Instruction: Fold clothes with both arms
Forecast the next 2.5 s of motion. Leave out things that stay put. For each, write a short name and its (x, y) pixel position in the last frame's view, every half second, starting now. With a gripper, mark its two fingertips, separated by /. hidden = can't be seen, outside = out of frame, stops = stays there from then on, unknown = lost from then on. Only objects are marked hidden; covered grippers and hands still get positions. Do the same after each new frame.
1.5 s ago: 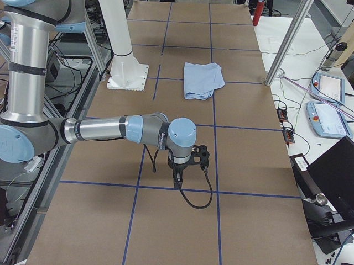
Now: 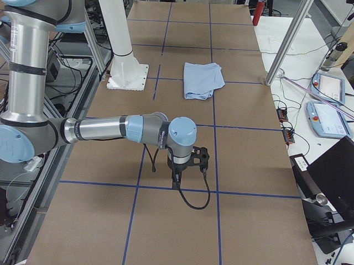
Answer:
robot's left gripper: outside/(184, 2) outside outside stops

